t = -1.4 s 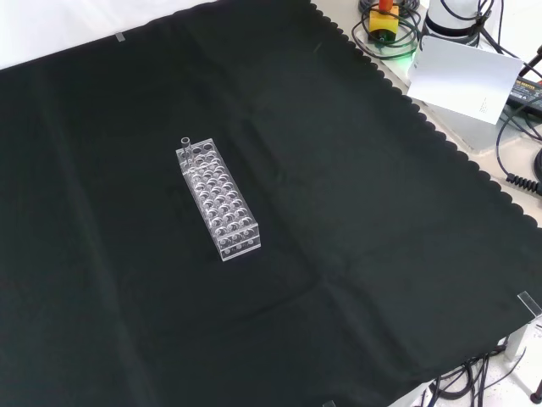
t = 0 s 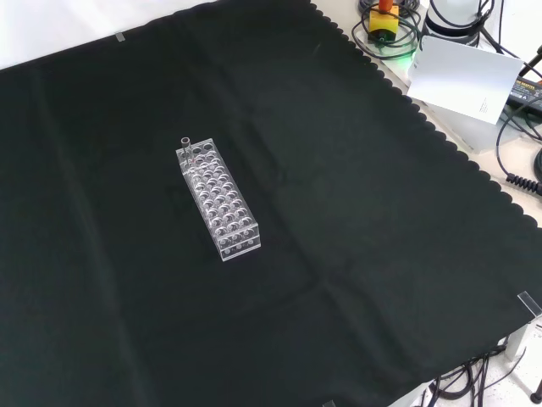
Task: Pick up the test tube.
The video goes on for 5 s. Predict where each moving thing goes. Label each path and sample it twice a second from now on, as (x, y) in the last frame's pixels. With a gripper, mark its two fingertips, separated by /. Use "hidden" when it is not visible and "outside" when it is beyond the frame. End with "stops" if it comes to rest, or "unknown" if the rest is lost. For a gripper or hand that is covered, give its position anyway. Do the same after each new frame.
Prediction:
robot gripper: outside (163, 30)/(236, 35) (150, 64)/(217, 63) (143, 105)/(202, 96) (142, 113)/(200, 103) (149, 144)/(199, 131) (159, 148)/(201, 136) (170, 153)/(205, 142) (176, 158)/(208, 149) (178, 160)/(203, 152) (177, 156)/(197, 151)

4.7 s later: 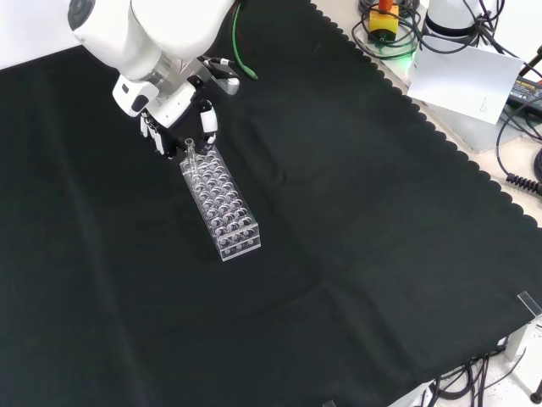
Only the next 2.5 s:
clear test tube: (193, 165) (190, 163) (187, 161) (183, 153) (175, 138) (169, 127)
robot gripper: (179, 159)/(201, 153) (176, 154)/(194, 149) (173, 151)/(192, 146) (167, 143)/(187, 138) (159, 127)/(181, 122) (155, 116)/(178, 111)

